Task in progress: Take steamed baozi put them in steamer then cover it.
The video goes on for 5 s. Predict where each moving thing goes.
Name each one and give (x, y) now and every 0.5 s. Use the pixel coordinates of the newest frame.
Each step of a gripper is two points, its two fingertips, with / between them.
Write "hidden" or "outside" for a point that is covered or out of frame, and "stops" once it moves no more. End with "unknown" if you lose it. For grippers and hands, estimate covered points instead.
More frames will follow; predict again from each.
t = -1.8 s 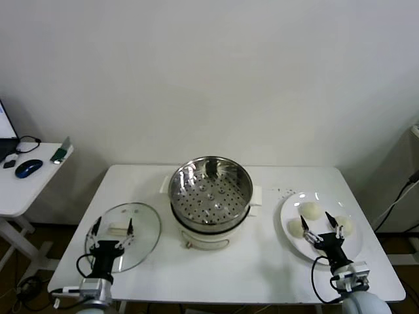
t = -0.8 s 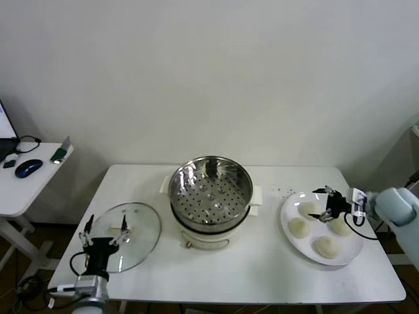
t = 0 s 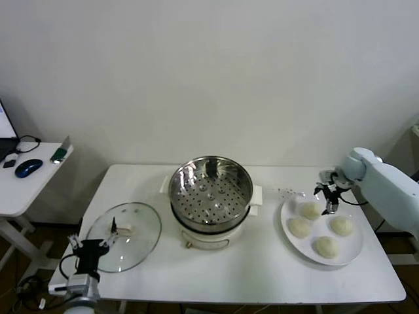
white baozi: (311, 210) (311, 210) (310, 209) (305, 199) (283, 167) (256, 170) (229, 172) (212, 176) stops
robot's left gripper: (82, 216)/(114, 215) (81, 217)/(112, 216) (80, 215)/(111, 215) (79, 216)/(111, 216) (82, 219)/(114, 218) (80, 222)/(113, 221) (76, 222)/(108, 221) (75, 225)/(108, 223) (74, 227)/(107, 224) (76, 227)/(109, 225) (78, 229)/(111, 227)
robot's right gripper: (316, 198)/(324, 218) (312, 202)/(321, 221) (313, 205)/(321, 221) (305, 189)/(314, 204) (264, 144)/(279, 157) (216, 148)/(236, 153) (204, 169)/(224, 169) (203, 179)/(224, 178) (205, 172)/(228, 172) (234, 149)/(255, 162) (287, 178)/(296, 199)

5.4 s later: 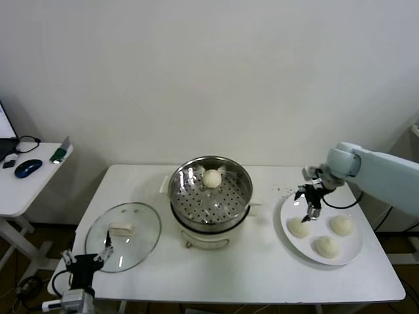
white baozi: (299, 228) (299, 228) (299, 228) (301, 211) (260, 193) (219, 175) (200, 176) (194, 190) (191, 198) stops
robot's left gripper: (76, 231)/(109, 229) (77, 230)/(109, 228) (76, 232)/(109, 229) (78, 231)/(110, 229) (86, 226)/(118, 224) (91, 224)/(123, 223) (92, 222)/(124, 222) (91, 223)/(123, 222) (93, 223)/(124, 222) (96, 223)/(127, 222) (94, 226)/(126, 226)
robot's right gripper: (300, 206)/(306, 228) (301, 218)/(307, 239) (301, 221)/(306, 238) (301, 196)/(305, 213) (260, 143)/(262, 160) (212, 155)/(214, 172) (196, 182)/(199, 199) (194, 187)/(199, 208) (210, 176)/(217, 197) (271, 180)/(280, 202) (314, 217)/(325, 241)

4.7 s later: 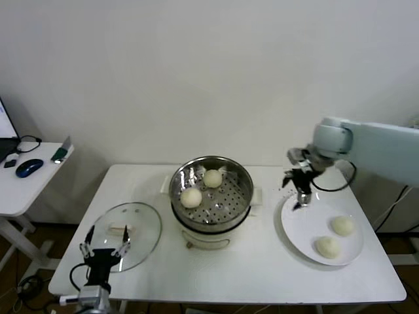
white baozi: (327, 247) (327, 247) (326, 245) (326, 243) (319, 217) (277, 168) (231, 181) (216, 209) (215, 212) stops
robot's left gripper: (95, 224)/(127, 224) (94, 229)/(125, 228) (91, 231)/(123, 230) (91, 231)/(123, 231) (92, 231)/(124, 230) (95, 233)/(126, 233) (93, 234)/(125, 234) (93, 235)/(124, 235) (93, 236)/(124, 236) (93, 234)/(124, 234) (97, 232)/(128, 233)
robot's right gripper: (293, 195)/(303, 218) (323, 228)/(334, 252) (329, 236)/(340, 260) (327, 237)/(337, 257) (314, 203)/(327, 220) (265, 164)/(285, 173) (221, 184)/(243, 185) (208, 211)/(229, 208) (204, 213)/(230, 208) (221, 171)/(246, 178) (282, 165)/(295, 186)

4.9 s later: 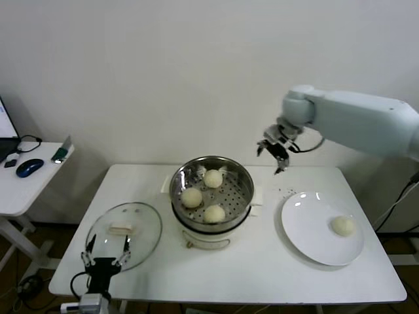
white baozi: (342, 226) (342, 226) (342, 226) (337, 221) (312, 196) (287, 171) (258, 152) (235, 171) (233, 190) (233, 193) (233, 194)
robot's left gripper: (96, 233)/(127, 233) (96, 232)/(127, 233) (96, 234)/(127, 236) (95, 236)/(126, 237) (95, 236)/(127, 237) (100, 238)/(131, 239) (112, 233)/(143, 235) (116, 232)/(147, 234) (115, 230)/(146, 232) stops
robot's right gripper: (268, 159)/(283, 178) (320, 196)/(330, 217) (341, 214)/(350, 236) (343, 217)/(352, 238) (342, 217)/(349, 234) (310, 173)/(312, 189) (260, 145)/(261, 162) (236, 165)/(239, 182) (237, 183)/(241, 200) (235, 185)/(240, 204) (237, 172)/(241, 193)

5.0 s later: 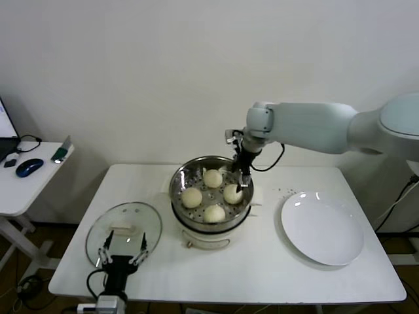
glass lid with white handle: (124, 237) (124, 237) (124, 237) (124, 237) (124, 237) (124, 237) (124, 237) (124, 237) (121, 235) (111, 229) (104, 209)
robot's left gripper: (115, 229)/(145, 231) (113, 226)/(144, 229) (108, 221)/(139, 224) (103, 214)/(134, 220) (112, 211)/(131, 226) (125, 215)/(129, 231) (121, 210)/(122, 225) (122, 204)/(124, 219) (125, 210)/(127, 216) (119, 206)/(119, 207) (96, 183)/(97, 185)
robot's right gripper: (237, 172)/(241, 193) (246, 153)/(246, 175) (263, 147)/(254, 168) (282, 149)/(265, 165) (312, 168)/(291, 178) (332, 197)/(309, 203) (336, 205)/(312, 210) (331, 207)/(308, 213) (325, 209)/(302, 216) (326, 206)/(304, 214) (326, 203)/(304, 211)

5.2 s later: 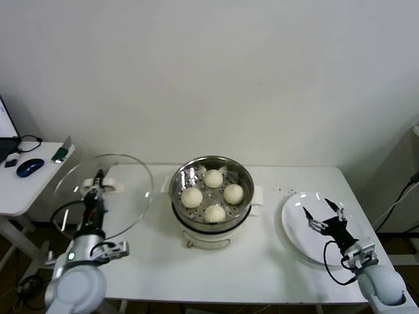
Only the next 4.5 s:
glass lid with white handle: (103, 198) (158, 183) (199, 184) (212, 187) stops
robot's left gripper: (100, 170)/(101, 172) (155, 154)/(155, 156) (197, 154)/(197, 156) (214, 159)/(214, 161) (214, 161)/(214, 163) (215, 162)/(215, 164) (213, 163)/(213, 169) (211, 161)/(214, 178) (187, 161)/(196, 181) (120, 183)/(145, 196)
robot's right gripper: (324, 201)/(302, 210) (320, 202)/(298, 211) (327, 205)/(304, 213) (329, 206)/(307, 214) (328, 207)/(306, 215) (327, 207)/(305, 216) (327, 208)/(304, 216) (328, 209)/(306, 217) (329, 209)/(307, 217) (324, 210)/(302, 218)

